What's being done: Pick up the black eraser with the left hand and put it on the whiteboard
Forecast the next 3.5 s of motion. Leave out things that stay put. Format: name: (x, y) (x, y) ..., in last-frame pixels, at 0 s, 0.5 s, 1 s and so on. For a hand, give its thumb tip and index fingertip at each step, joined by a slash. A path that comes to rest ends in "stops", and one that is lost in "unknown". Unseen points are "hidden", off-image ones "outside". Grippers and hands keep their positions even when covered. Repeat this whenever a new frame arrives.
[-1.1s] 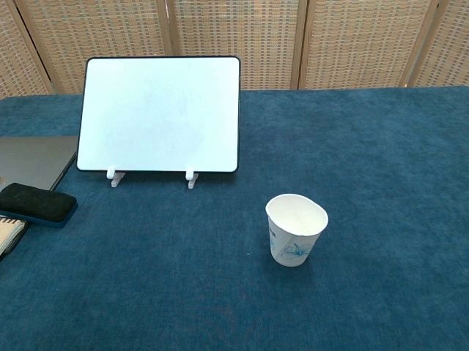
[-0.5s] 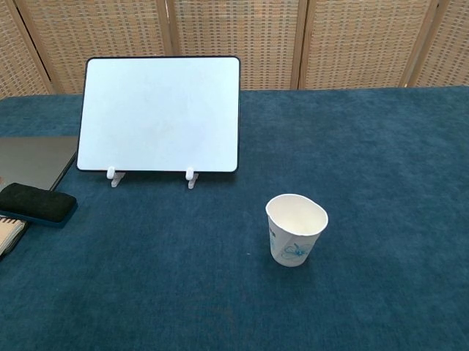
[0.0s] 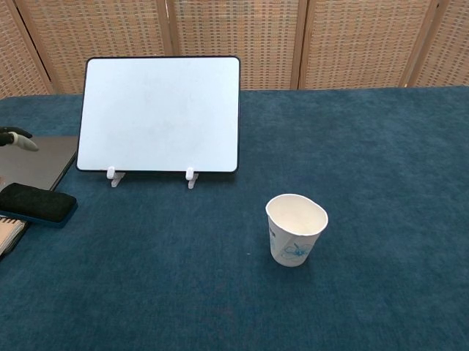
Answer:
black eraser: (36, 205) (36, 205) (36, 203) (43, 182) (71, 105) (108, 84) (115, 90) (117, 95)
five-fingered robot hand: (0, 201)/(37, 149) (18, 224)/(59, 174) (32, 222)/(58, 183) (40, 200)/(53, 168) (74, 124)/(77, 89) (116, 102)/(111, 70) (122, 107)/(118, 76) (123, 111)/(123, 56)

